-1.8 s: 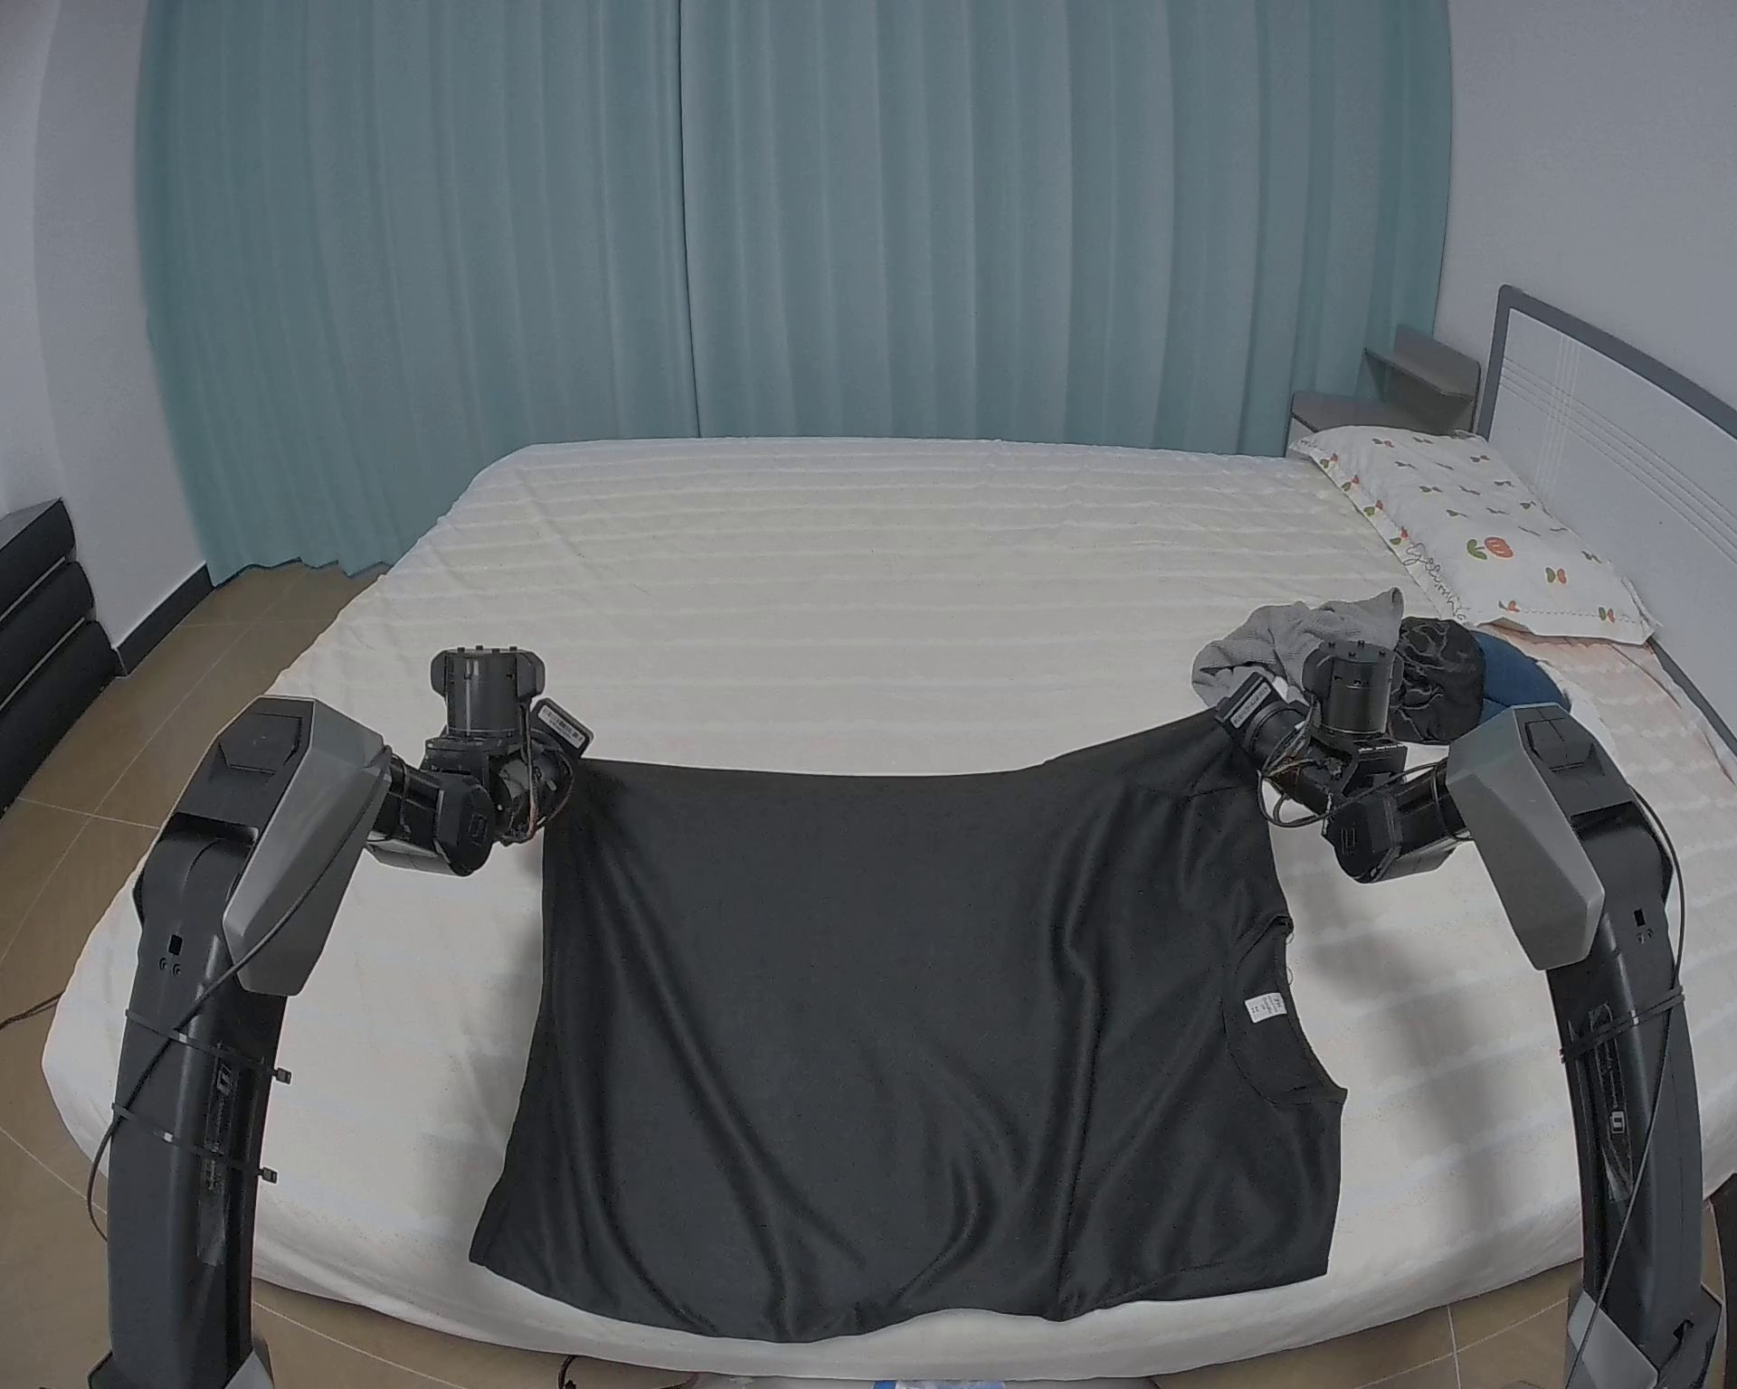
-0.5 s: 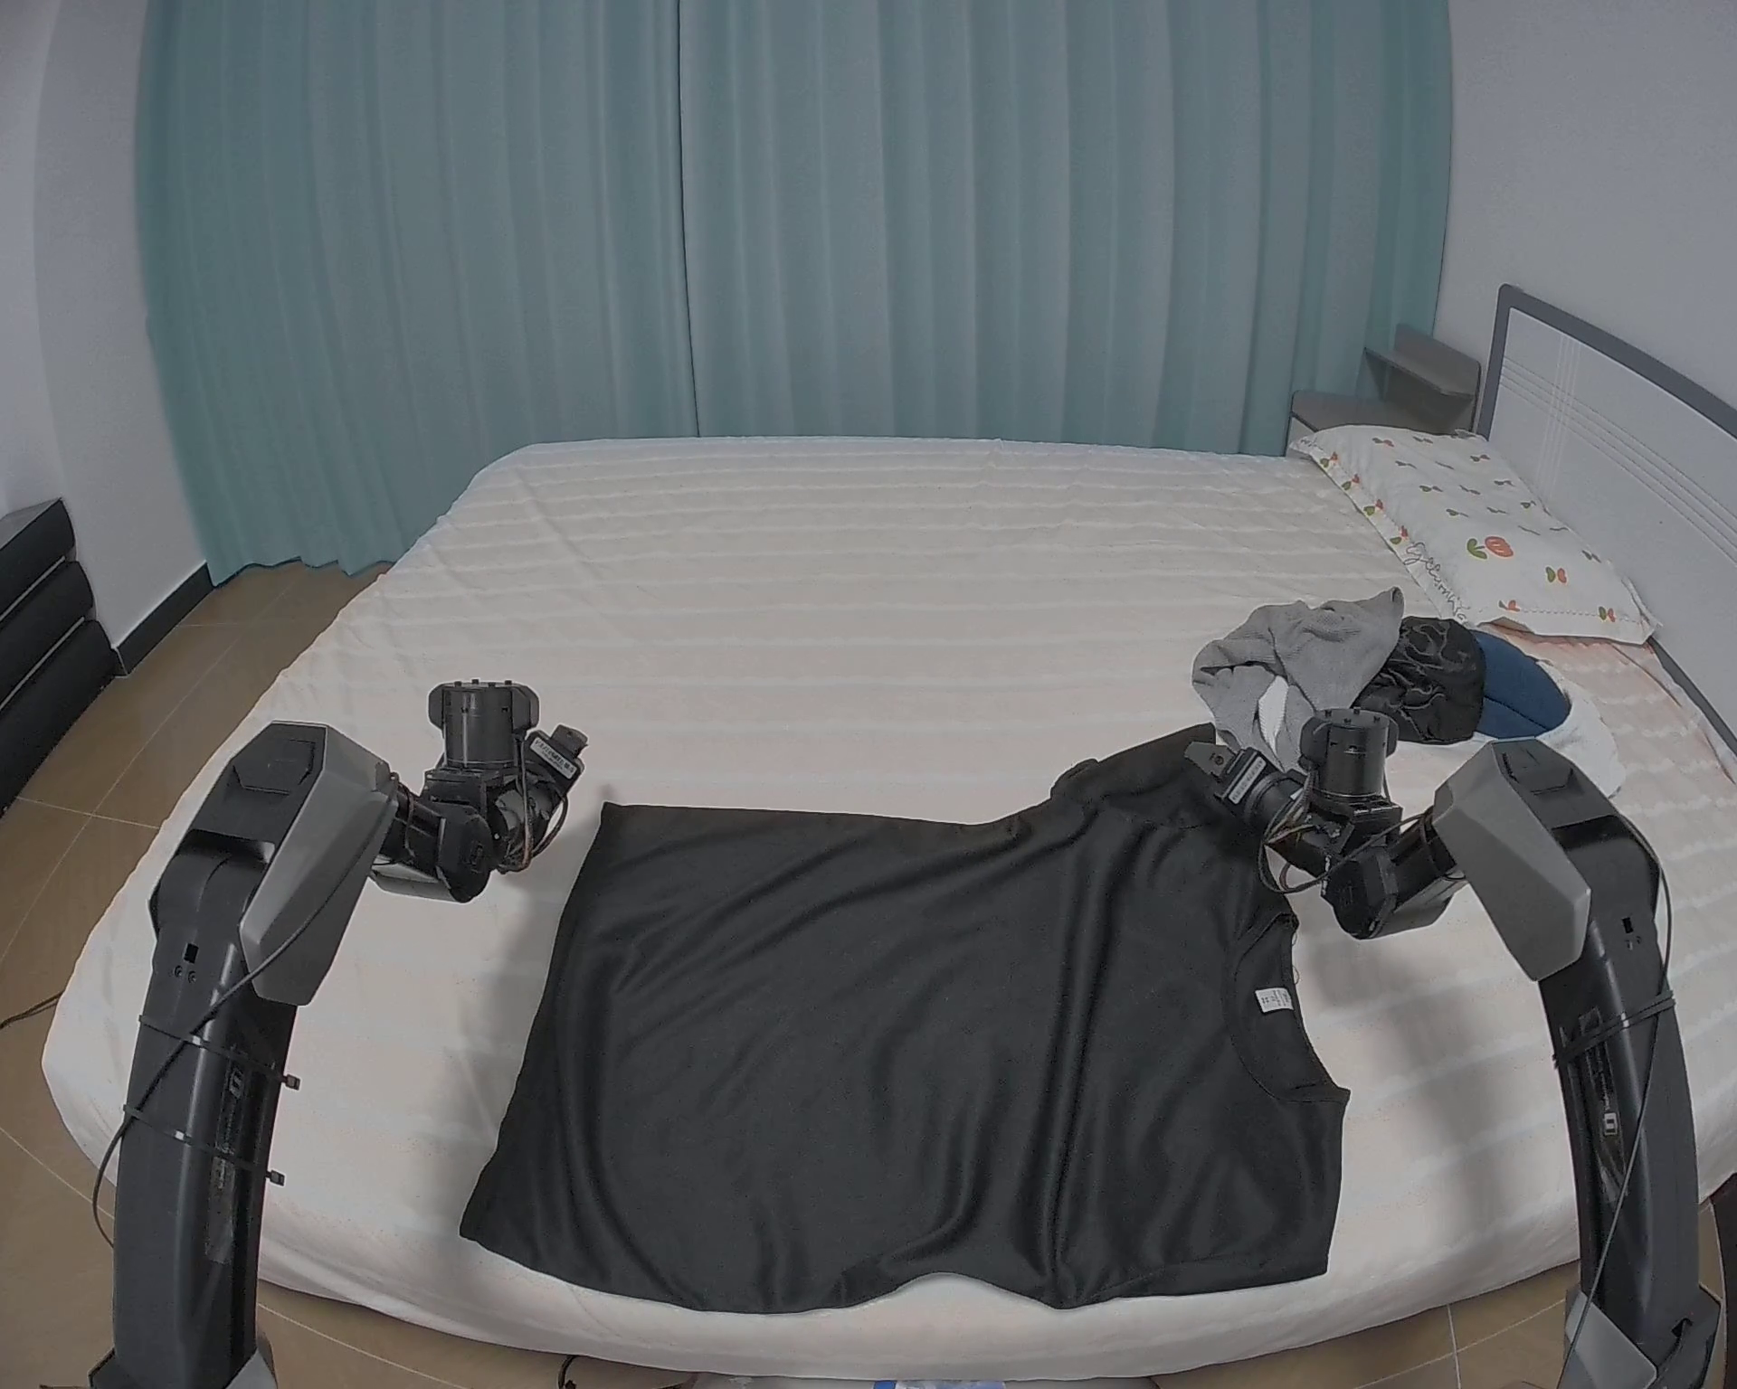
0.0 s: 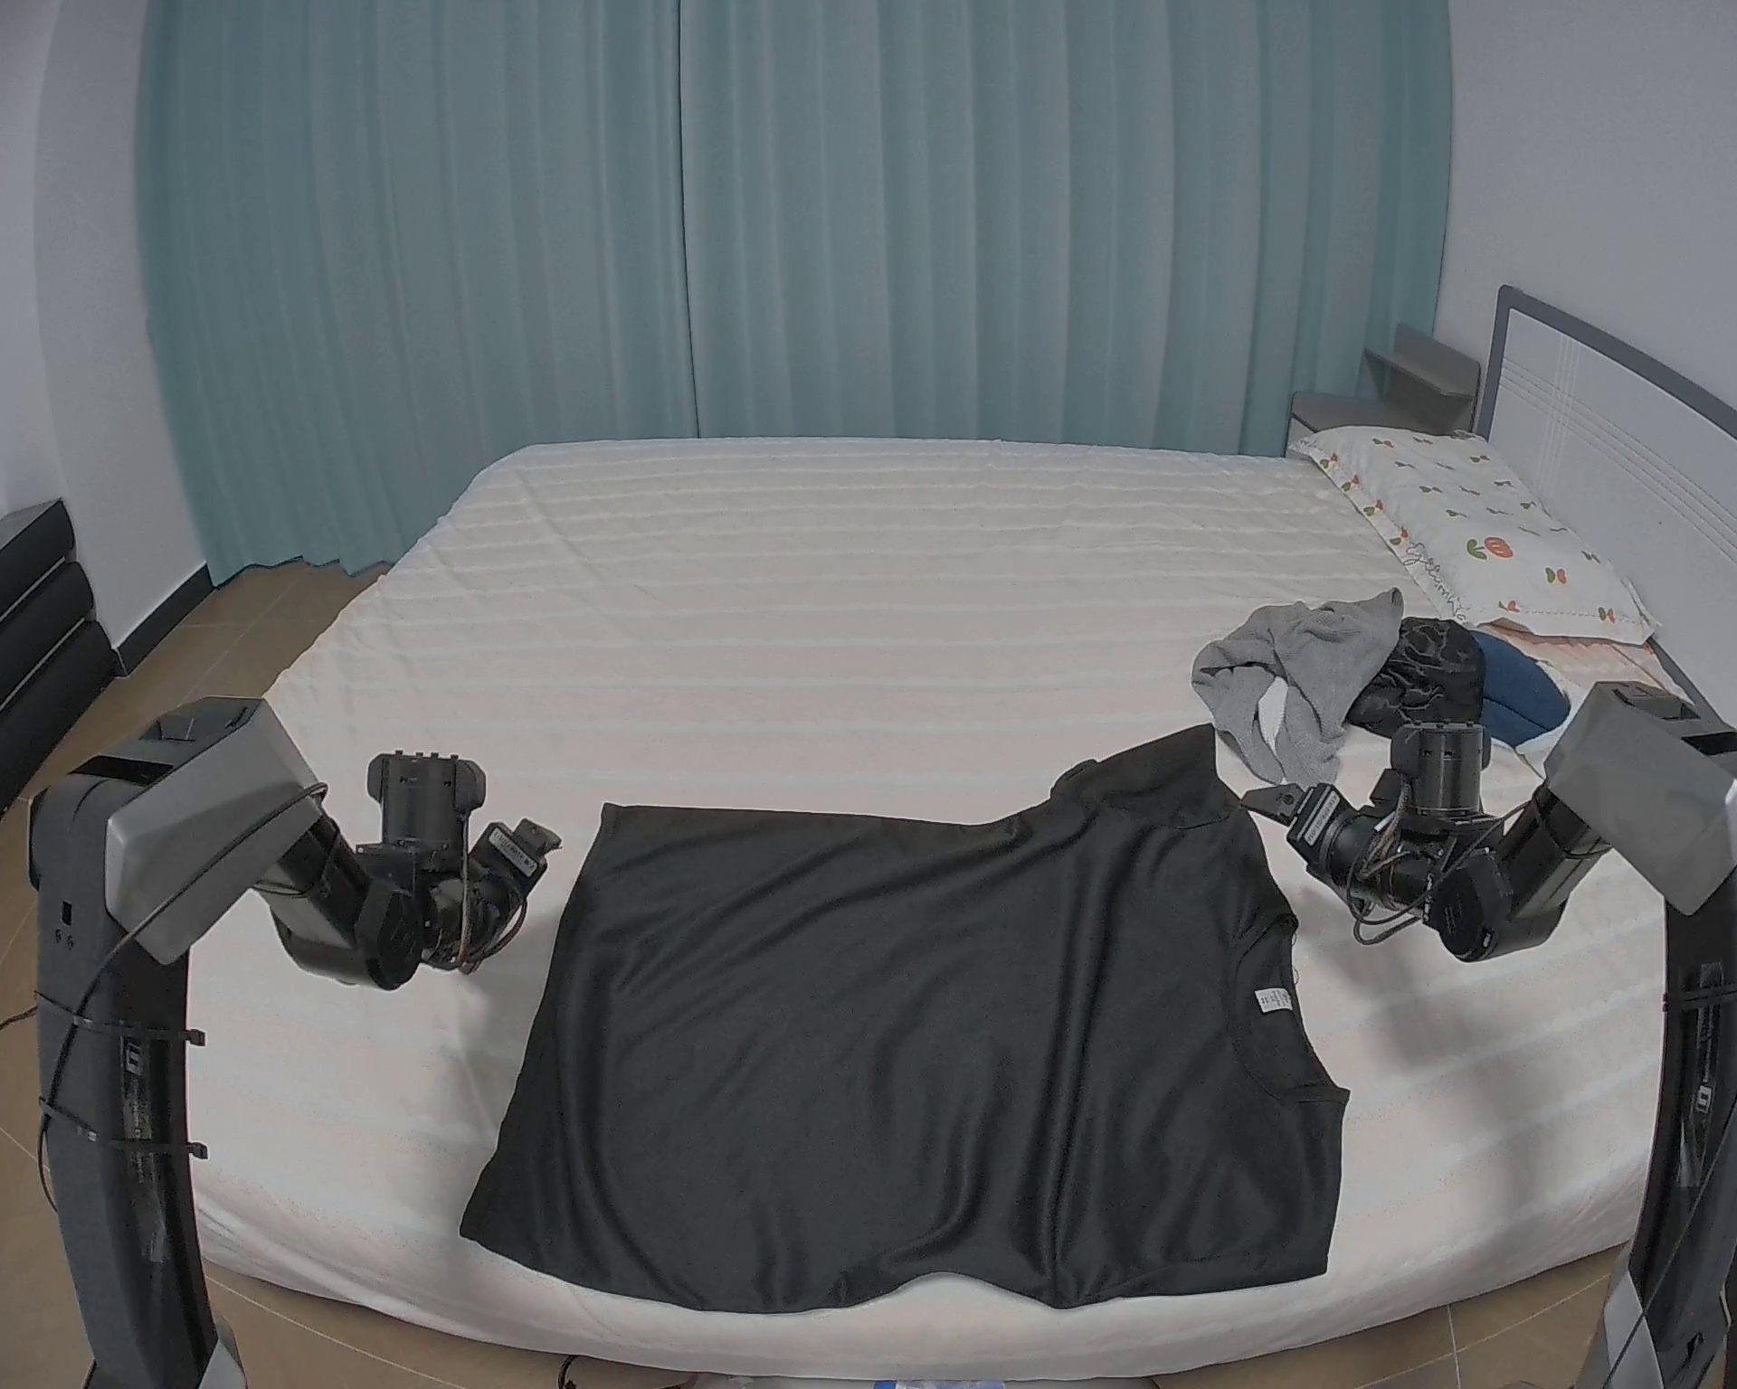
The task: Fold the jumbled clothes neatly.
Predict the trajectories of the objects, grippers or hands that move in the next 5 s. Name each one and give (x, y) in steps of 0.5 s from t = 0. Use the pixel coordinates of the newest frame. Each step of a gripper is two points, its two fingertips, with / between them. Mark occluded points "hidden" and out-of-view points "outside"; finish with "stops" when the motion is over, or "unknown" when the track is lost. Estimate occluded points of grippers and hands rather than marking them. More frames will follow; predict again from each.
black T-shirt: (928, 1036) (925, 1006) (921, 970) (891, 968) (870, 975) (868, 979) (868, 979) (868, 979) (868, 978) (865, 969) (859, 945)
robot's left gripper: (490, 934)/(551, 849) (466, 1043)/(531, 951) (468, 1057)/(527, 957) (463, 1081)/(531, 987) (433, 1154)/(516, 1079) (426, 1159)/(508, 1087) (414, 1156)/(495, 1086) (437, 1127)/(450, 1116) (432, 1124)/(436, 1120) (418, 1082)/(422, 1078) (409, 1045)/(413, 1040)
robot's right gripper: (1252, 793)/(1314, 859) (1281, 904)/(1335, 984) (1293, 924)/(1341, 1008) (1282, 962)/(1338, 1038) (1255, 1003)/(1318, 1070) (1245, 1021)/(1310, 1084) (1243, 1025)/(1308, 1088) (1215, 1038)/(1284, 1096) (1250, 1035)/(1253, 1039) (1261, 936)/(1264, 940) (1252, 854)/(1255, 857)

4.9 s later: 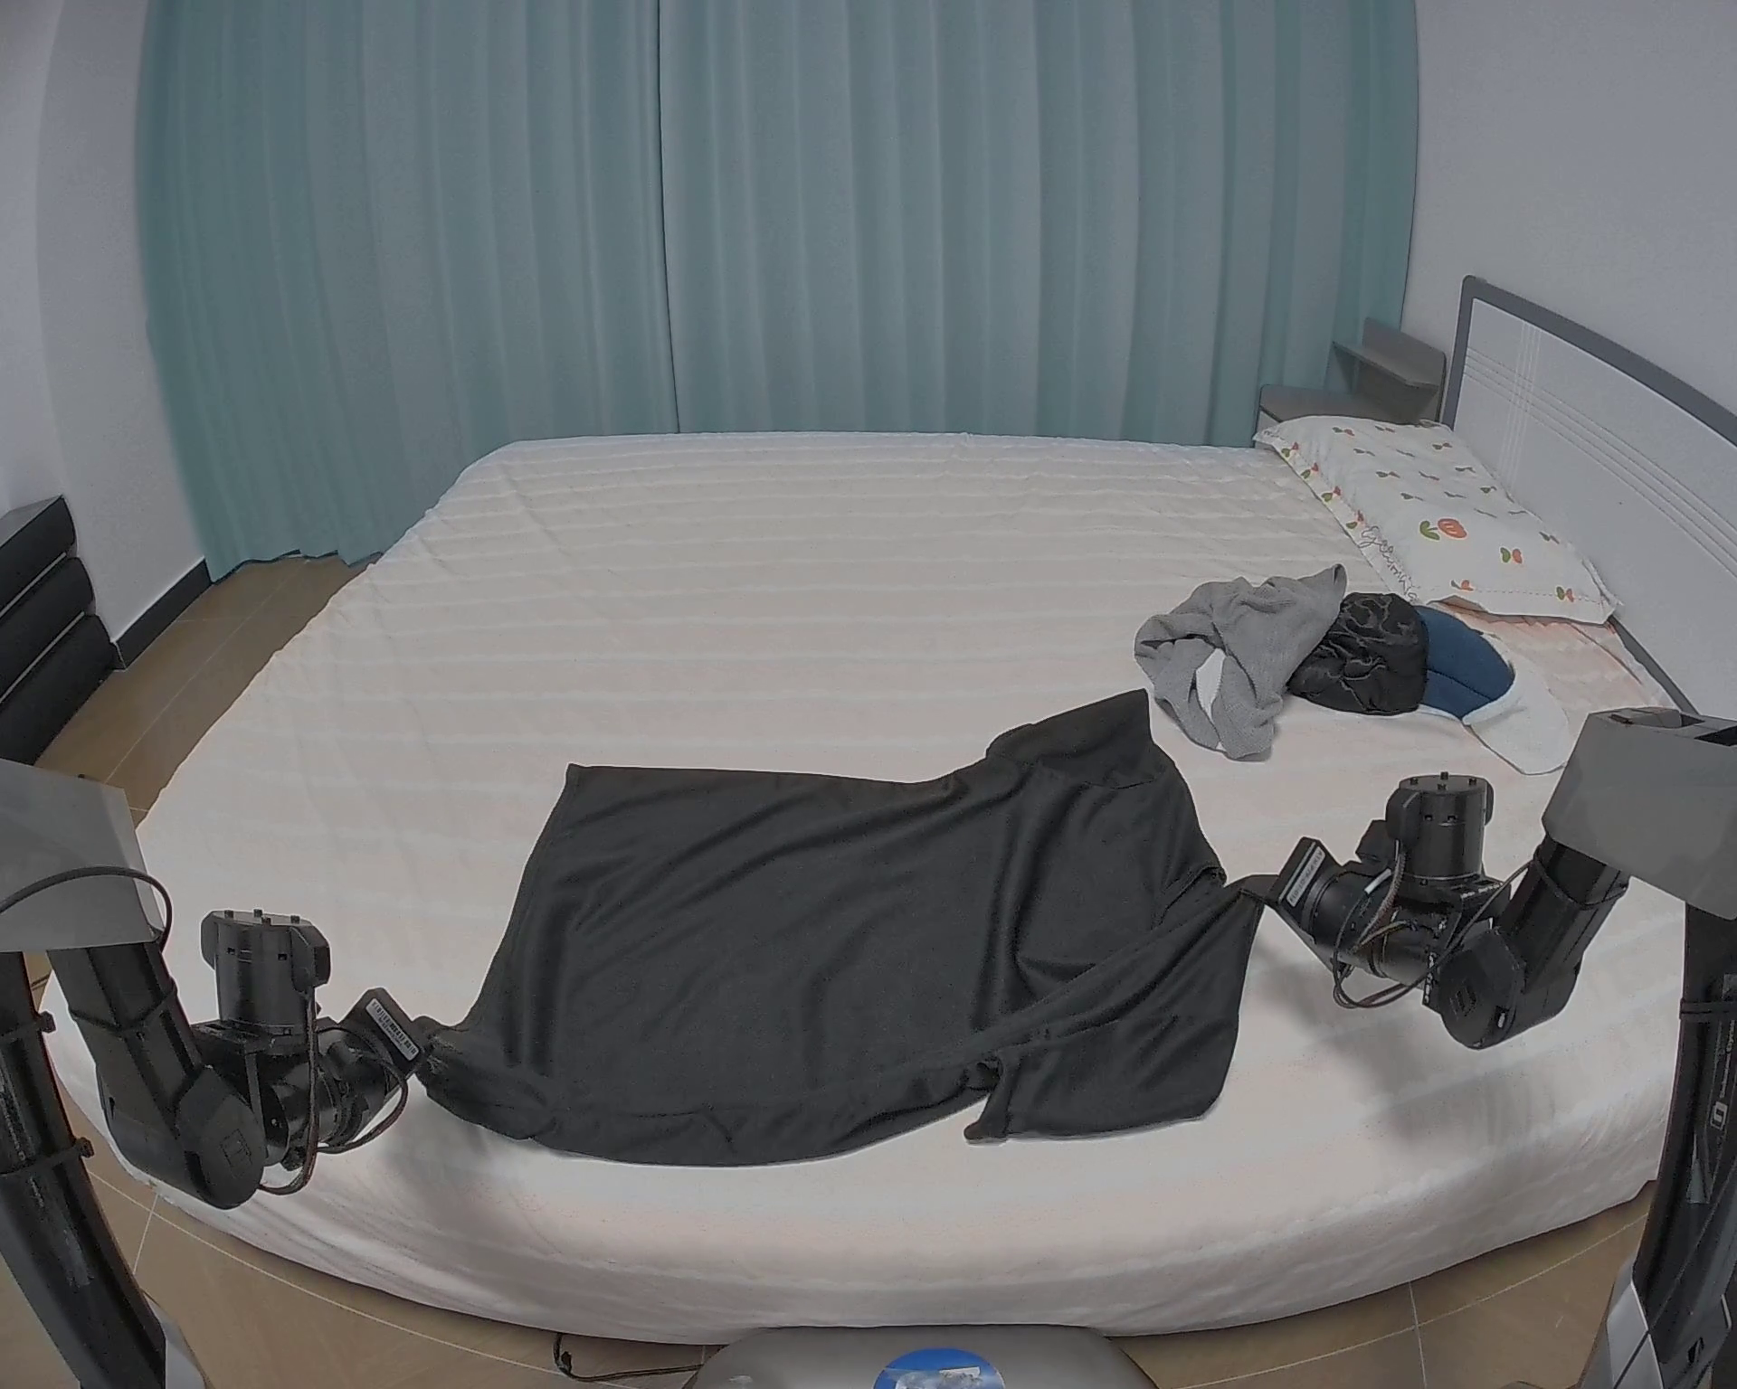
black T-shirt: (860, 950) (856, 929) (855, 925) (855, 925) (855, 925) (858, 927) (871, 941) (886, 968) (901, 996) stops
robot's left gripper: (410, 1050)/(414, 1045) (417, 1029)/(420, 1024) (422, 1034)/(426, 1029) (421, 1039)/(425, 1034) (421, 1039)/(424, 1034) (420, 1040)/(424, 1035) (421, 1077)/(425, 1073) (450, 1173)/(455, 1170) (453, 1216)/(468, 1212) (407, 1205)/(512, 1170) (401, 1130)/(491, 1071)
robot's right gripper: (1255, 872)/(1258, 875) (1226, 794)/(1230, 798) (1218, 776)/(1276, 841) (1189, 899)/(1252, 958) (1119, 982)/(1193, 1029) (1137, 1018)/(1156, 1027) (1248, 1054)/(1252, 1056) (1307, 1175)/(1311, 1176) (1316, 1236)/(1321, 1236) (1278, 1153)/(1357, 1161) (1280, 1069)/(1346, 1107)

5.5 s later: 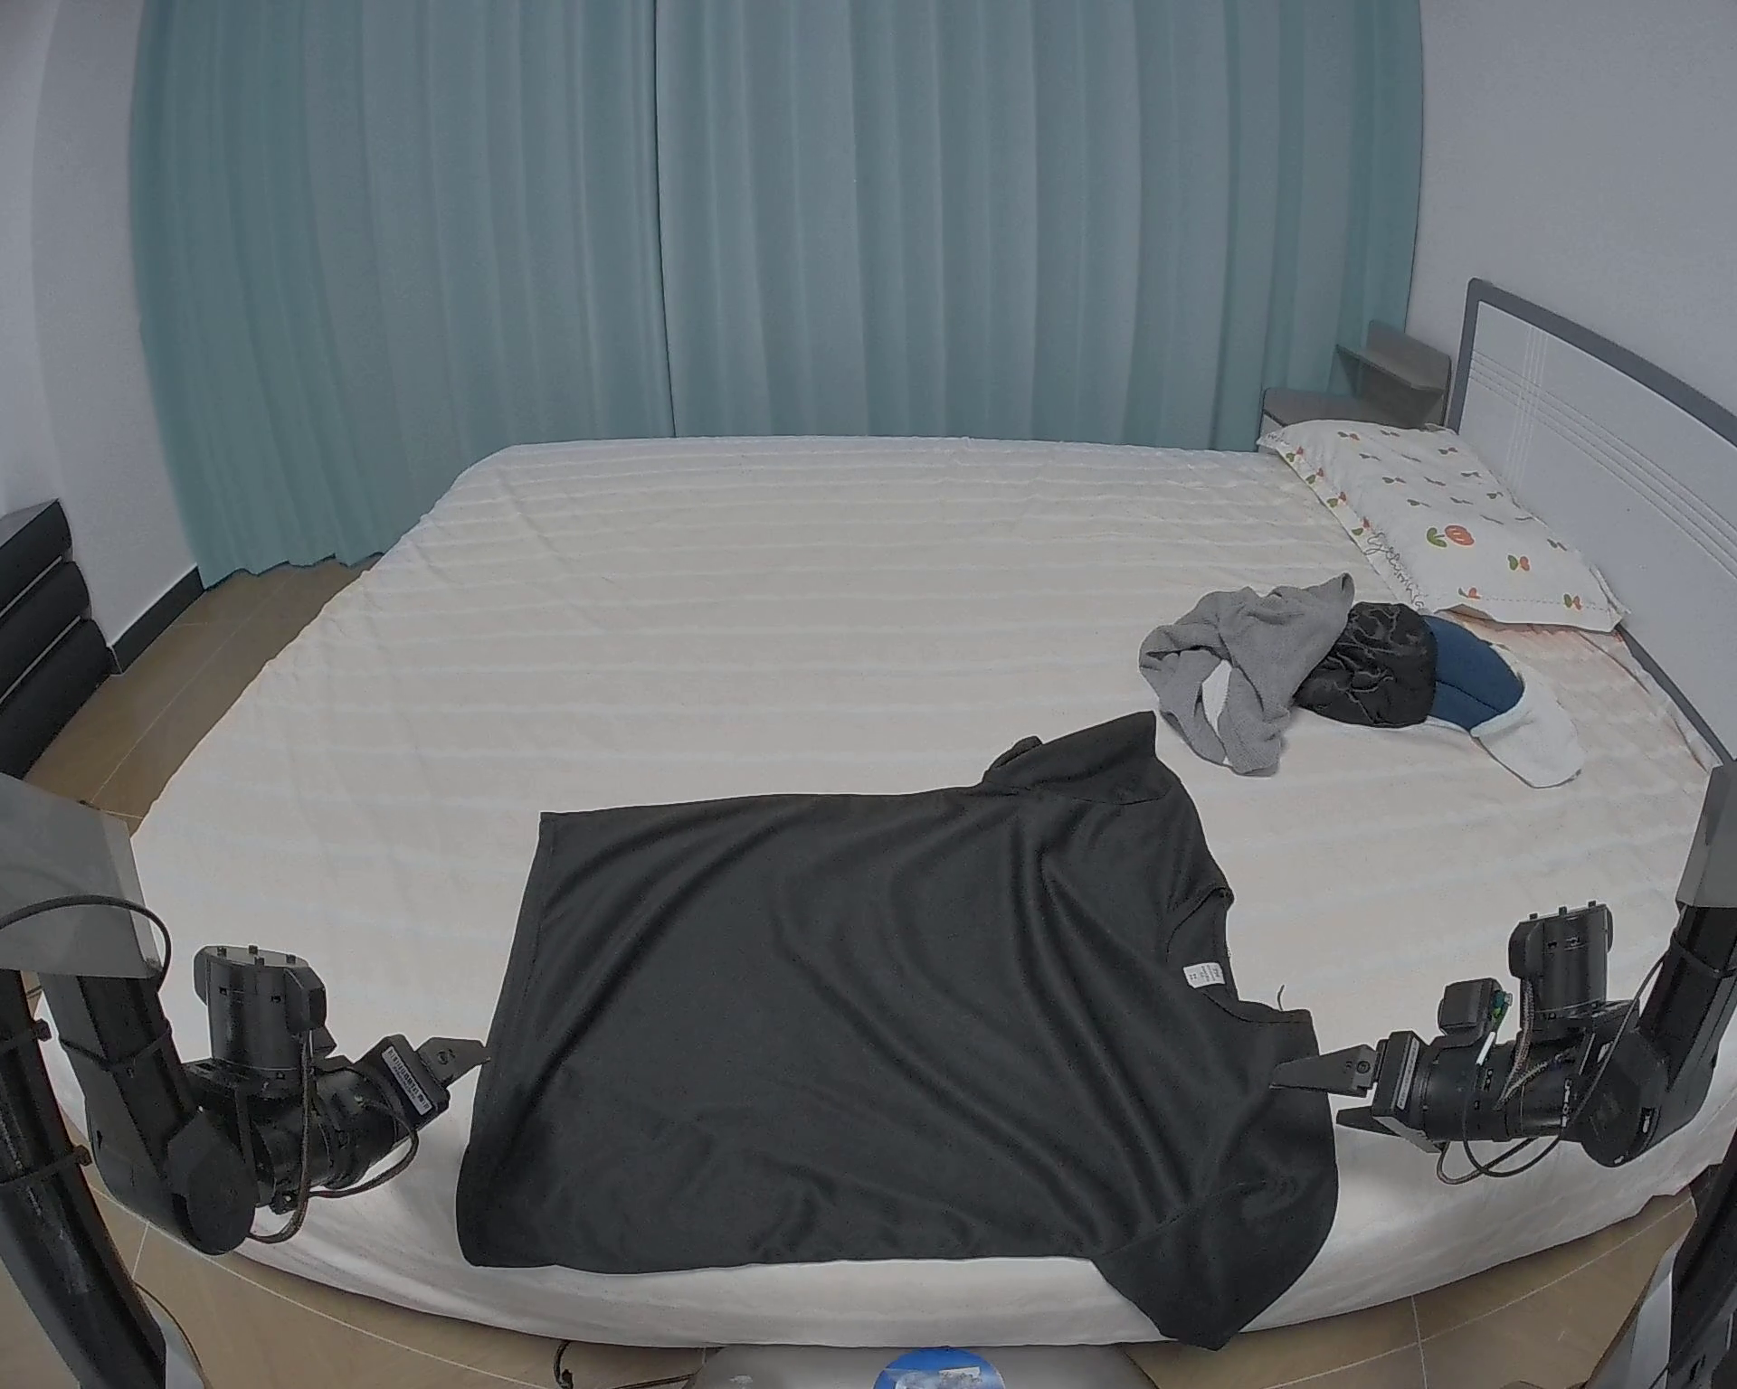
black T-shirt: (907, 1028) (909, 1042) (952, 1048) (969, 1061) (969, 1069) (969, 1069) (969, 1069) (969, 1069) (966, 1063) (946, 1050) (936, 1045)
robot's left gripper: (396, 1118)/(479, 1053) (395, 1123)/(477, 1058) (396, 1125)/(480, 1061) (411, 1082)/(497, 1017) (474, 916)/(554, 844) (547, 827)/(624, 758) (571, 859)/(647, 796) (582, 865)/(632, 824) (579, 809)/(583, 805) (534, 764)/(538, 761) (518, 761)/(522, 757)
robot's right gripper: (1279, 1065)/(1342, 1104) (1280, 1069)/(1342, 1111) (1282, 1053)/(1343, 1097) (1279, 1032)/(1338, 1080) (1277, 1040)/(1336, 1088) (1276, 1045)/(1335, 1094) (1269, 1046)/(1329, 1093) (1271, 1041)/(1331, 1089) (1288, 1017)/(1346, 1067) (1304, 992)/(1365, 1044) (1300, 854)/(1364, 911)

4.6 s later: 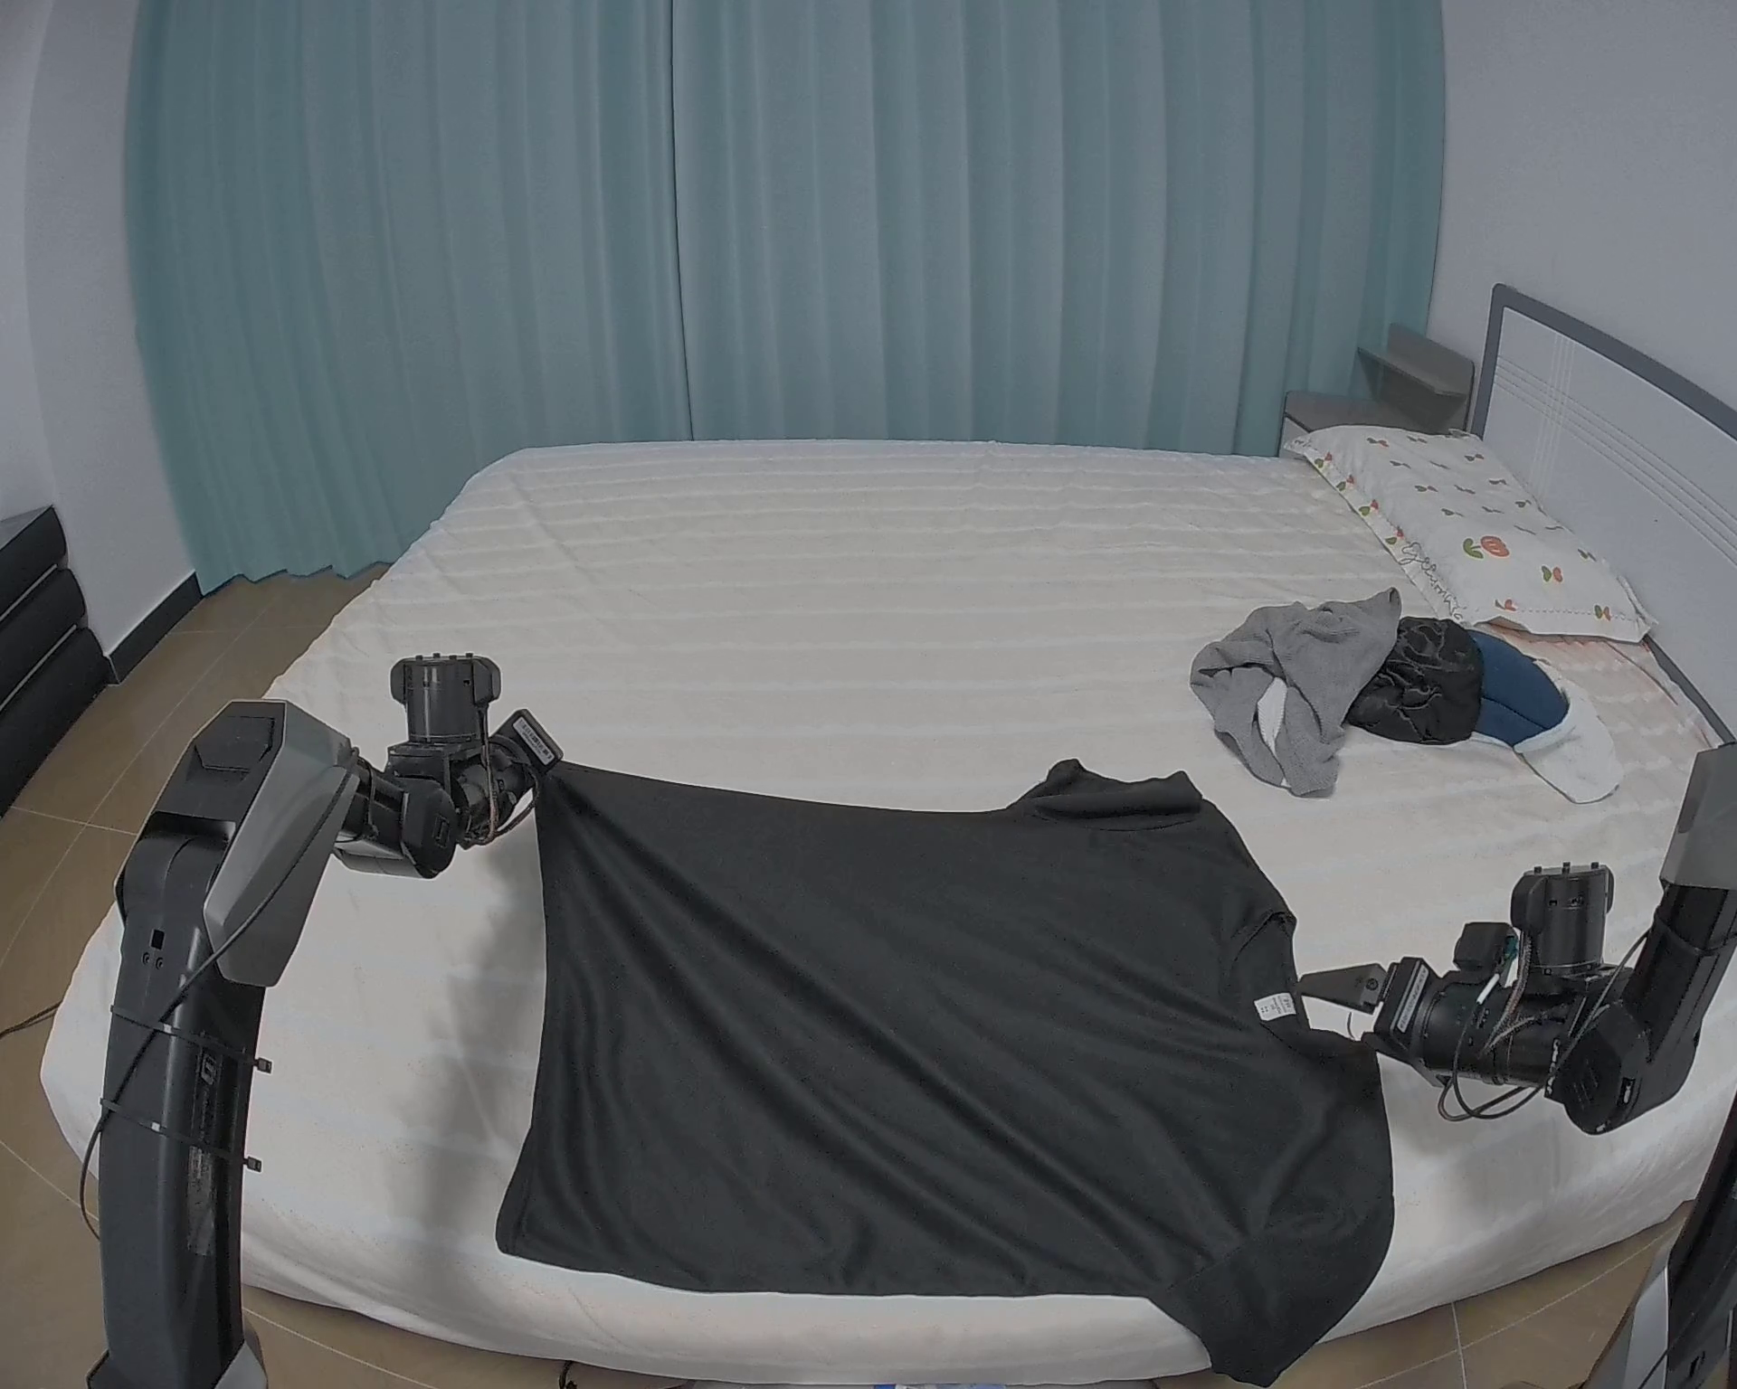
black T-shirt: (942, 1047) (936, 1045) (936, 1045) (937, 1043) (940, 1037) (943, 1031) (945, 1020) (947, 1023) (947, 1025) (947, 1025) (945, 1006)
robot's left gripper: (527, 762)/(531, 758) (517, 762)/(521, 758) (517, 775)/(520, 771) (517, 781)/(521, 777) (517, 780)/(521, 776) (518, 773)/(521, 769) (529, 776)/(533, 772) (542, 782)/(546, 779) (512, 816)/(573, 744) (479, 839)/(540, 757) (452, 988)/(520, 900)
robot's right gripper: (1306, 974)/(1367, 1028) (1287, 833)/(1351, 890) (1206, 804)/(1272, 857) (1193, 817)/(1249, 856) (1232, 805)/(1235, 808) (1240, 752)/(1244, 755) (1240, 736)/(1244, 739) (1234, 738)/(1239, 741) (1211, 726)/(1279, 777) (1248, 806)/(1316, 868) (1300, 904)/(1366, 980)

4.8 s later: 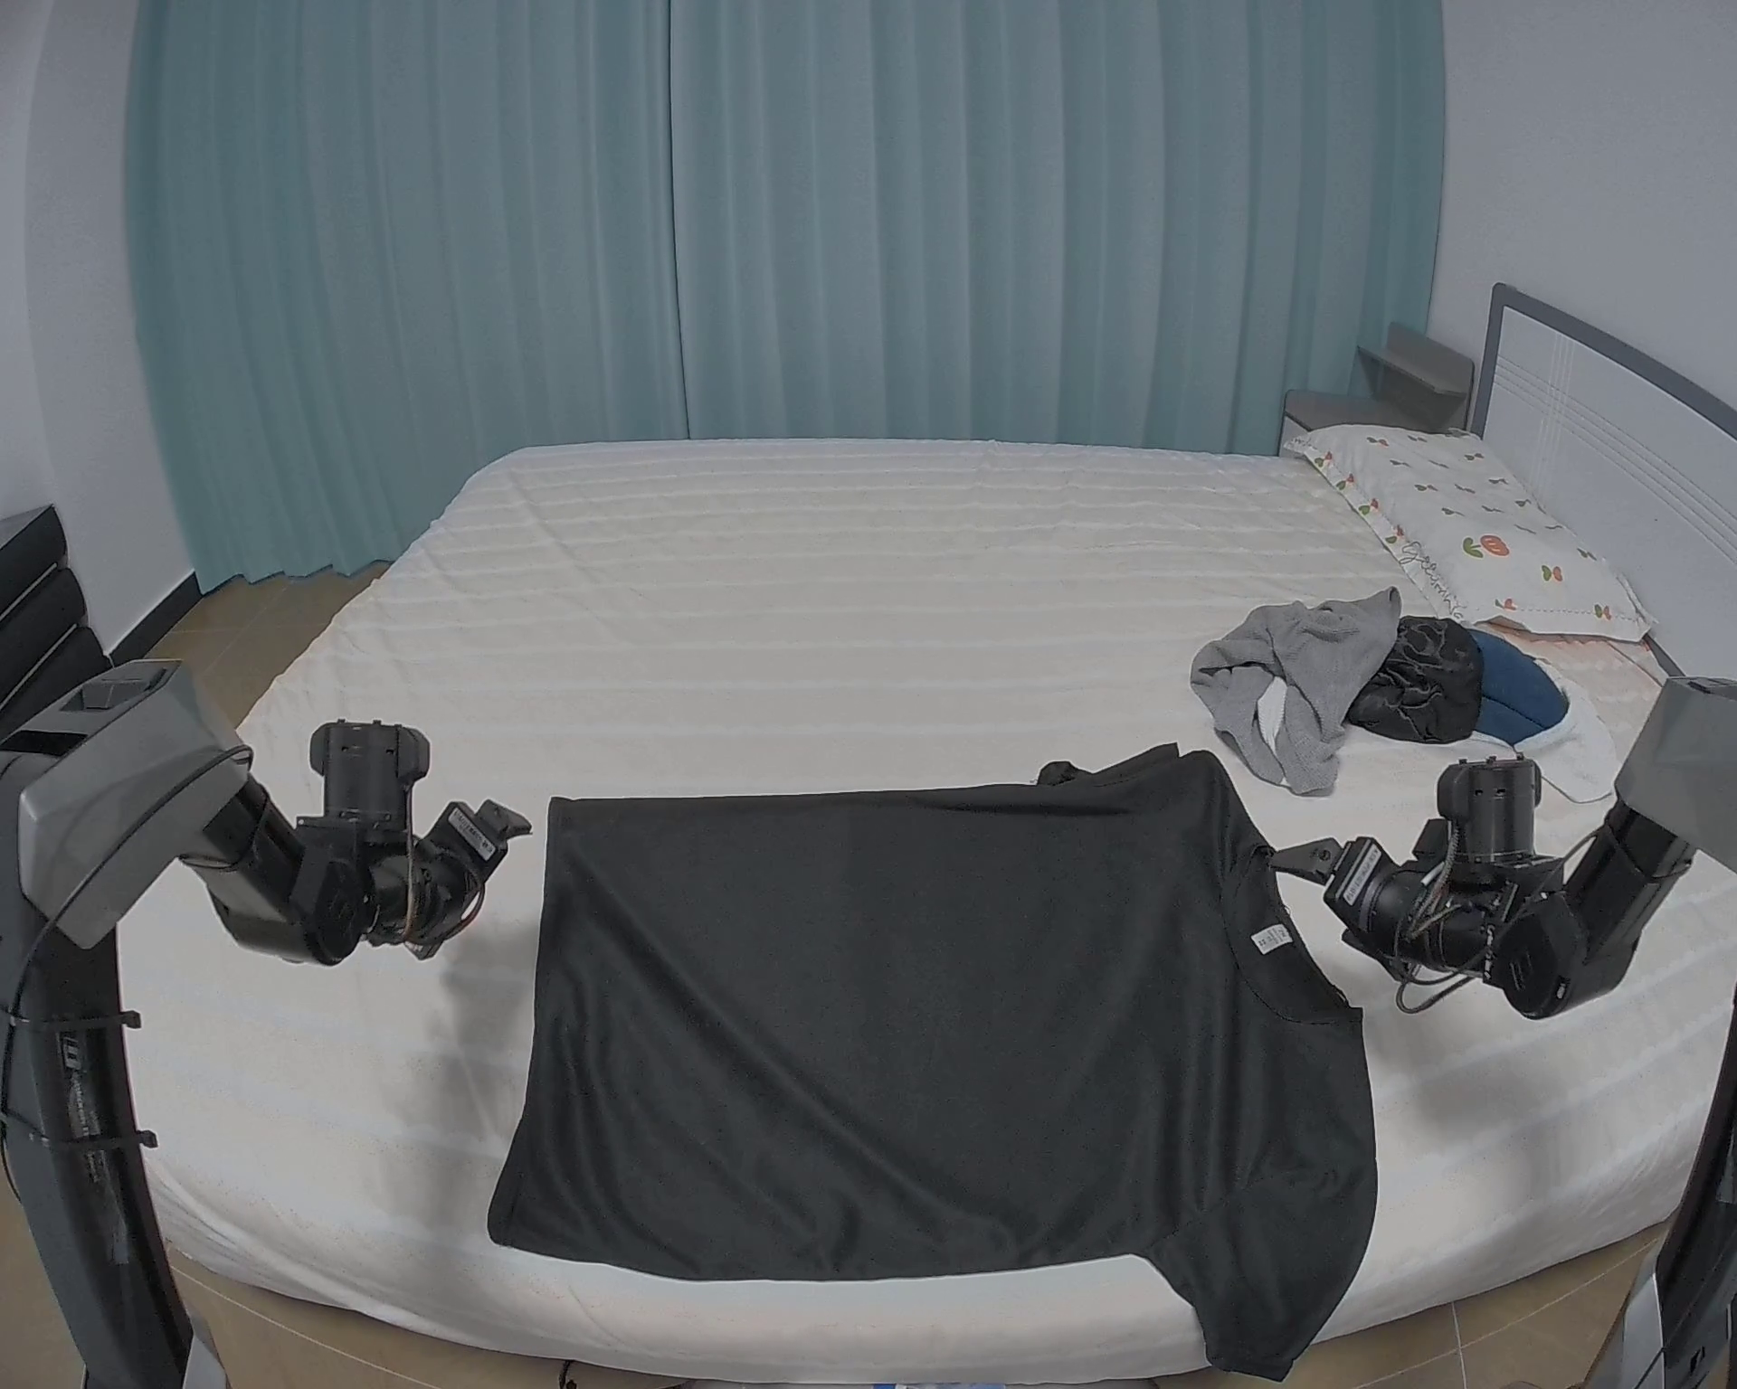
black T-shirt: (947, 1025) (942, 976) (925, 948) (901, 951) (893, 955) (885, 959) (879, 966) (879, 966) (879, 966) (879, 950) (877, 944)
robot's left gripper: (460, 917)/(525, 830) (448, 1024)/(516, 934) (466, 1065)/(536, 976) (443, 1108)/(530, 1043) (445, 1136)/(522, 1085) (456, 1133)/(461, 1131) (437, 1159)/(442, 1157) (436, 1167)/(441, 1166) (435, 1160)/(440, 1159) (430, 1134)/(436, 1132) (433, 1130)/(438, 1128)
robot's right gripper: (1280, 851)/(1347, 922) (1313, 976)/(1373, 1058) (1320, 973)/(1373, 1053) (1316, 993)/(1370, 1072) (1314, 998)/(1369, 1077) (1311, 1009)/(1366, 1087) (1306, 1025)/(1363, 1100) (1267, 1028)/(1329, 1089) (1273, 1067)/(1277, 1070) (1292, 989)/(1295, 993) (1270, 958)/(1280, 968)

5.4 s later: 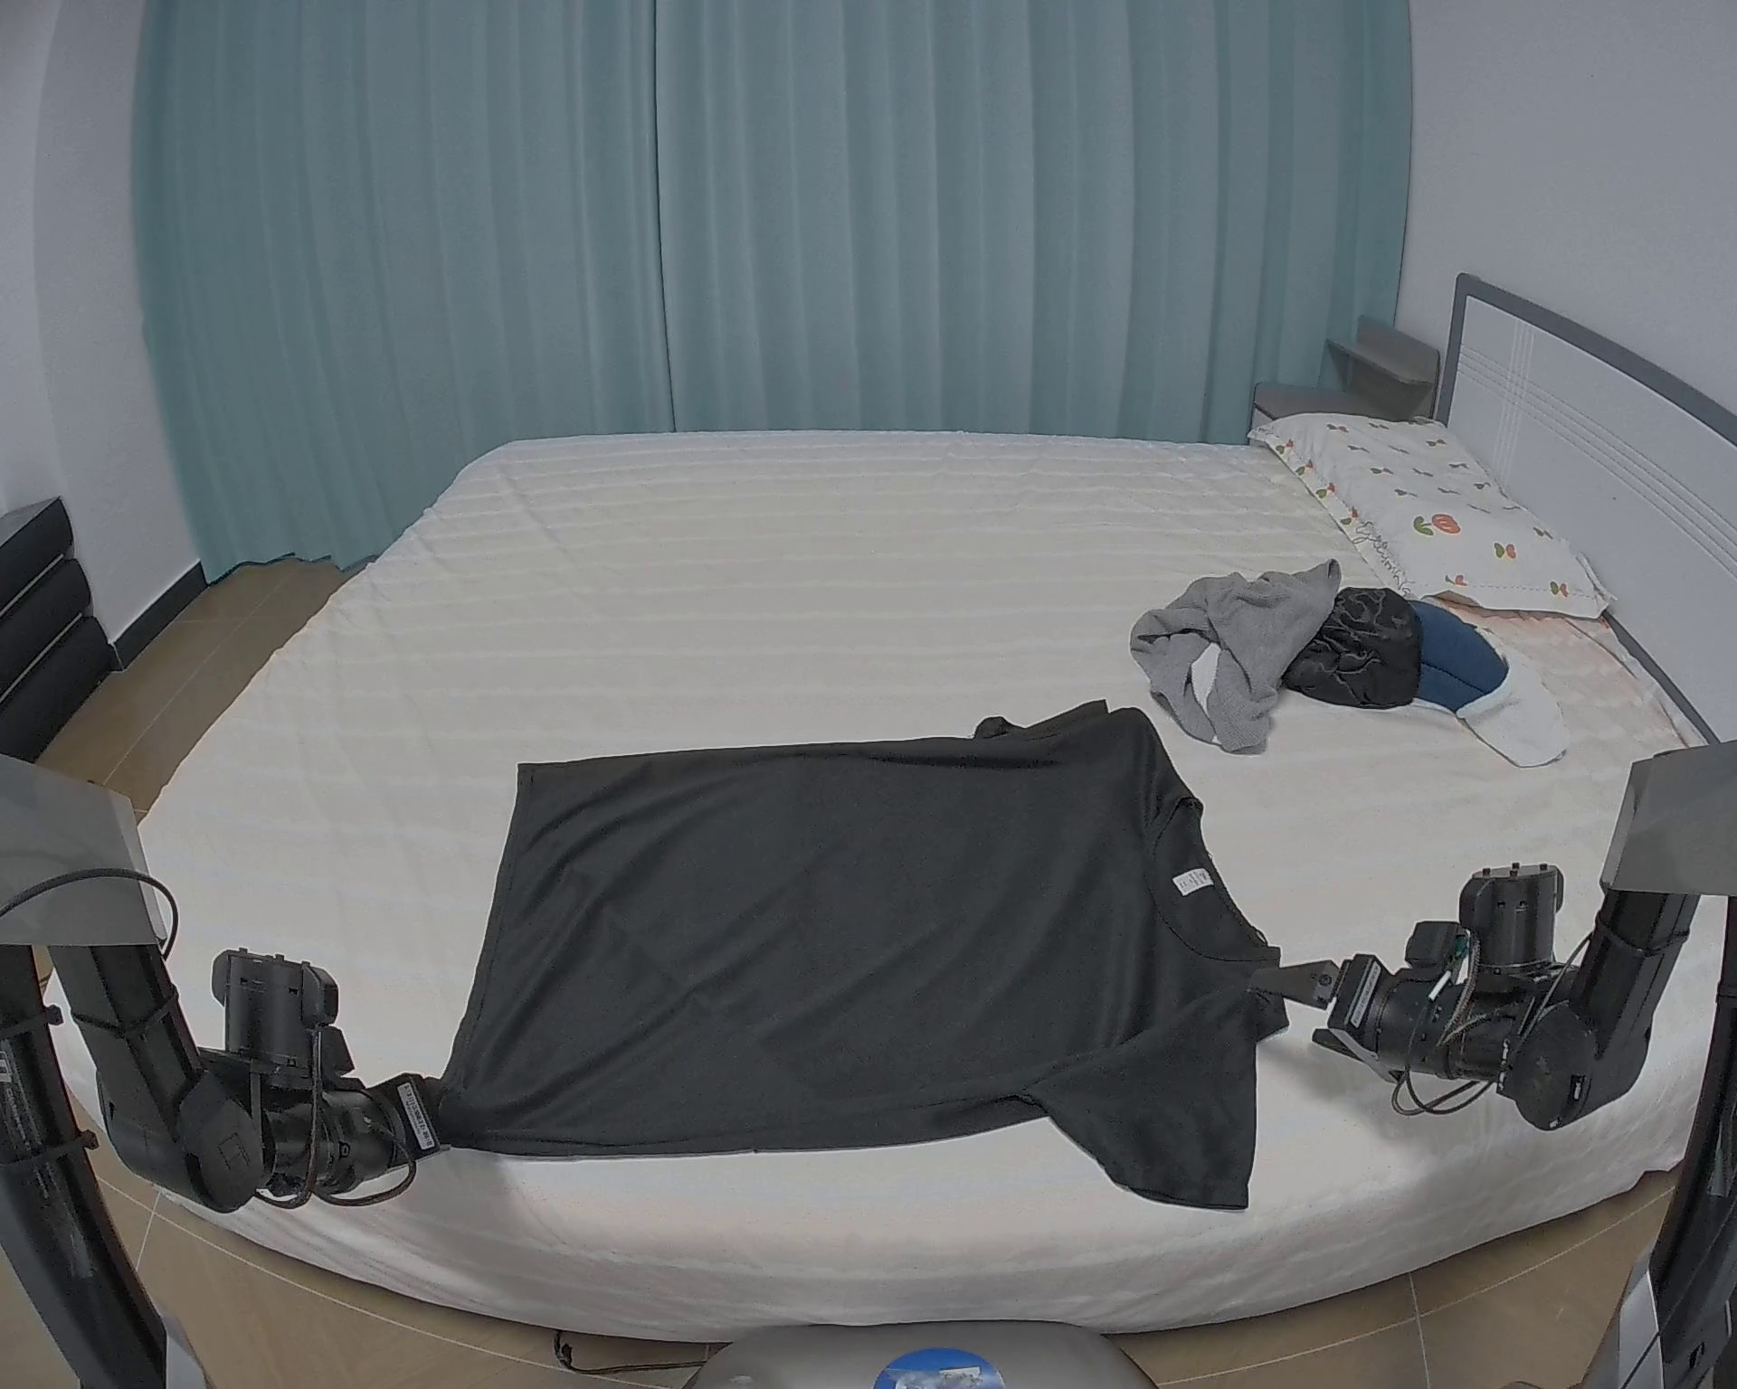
black T-shirt: (877, 944) (877, 944) (878, 949) (880, 956) (882, 974) (885, 993) (888, 1028) (890, 1055) (887, 1046) (882, 1015) (879, 996)
robot's left gripper: (433, 1130)/(439, 1128) (433, 1130)/(438, 1128) (433, 1131)/(438, 1129) (429, 1133)/(435, 1132) (415, 1159)/(421, 1158) (405, 1191)/(412, 1191) (392, 1226)/(398, 1227) (376, 1257)/(382, 1259) (365, 1177)/(371, 1177) (381, 1072)/(387, 1071) (363, 1030)/(369, 1029)
robot's right gripper: (1258, 967)/(1318, 1020) (1203, 1052)/(1272, 1088) (1225, 1077)/(1238, 1084) (1284, 1119)/(1288, 1121) (1320, 1164)/(1323, 1165) (1338, 1193)/(1342, 1193) (1349, 1238)/(1353, 1238) (1363, 1254)/(1368, 1254) (1372, 1199)/(1376, 1198) (1372, 1046)/(1376, 1046) (1361, 1033)/(1365, 1034)

